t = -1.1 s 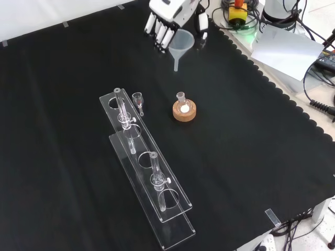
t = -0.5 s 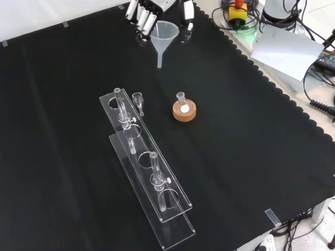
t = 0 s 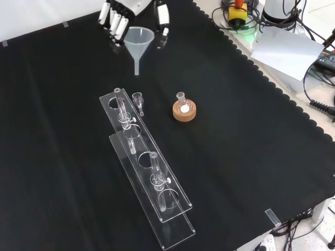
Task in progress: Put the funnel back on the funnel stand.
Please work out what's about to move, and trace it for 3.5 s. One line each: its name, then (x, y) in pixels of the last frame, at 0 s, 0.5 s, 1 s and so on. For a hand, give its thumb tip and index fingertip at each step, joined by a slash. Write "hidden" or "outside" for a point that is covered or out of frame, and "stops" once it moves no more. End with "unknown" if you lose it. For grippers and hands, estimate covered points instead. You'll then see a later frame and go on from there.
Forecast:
translucent plastic funnel: (138, 43) (131, 53) (124, 64) (118, 72) (116, 77) (116, 82) (116, 87) (116, 93)
white five-fingered robot hand: (161, 47)/(116, 50) (153, 56)/(109, 61) (146, 65)/(102, 73) (140, 73)/(97, 82) (138, 79)/(95, 88) (137, 84)/(96, 93) (137, 89)/(96, 99) (137, 93)/(93, 103)

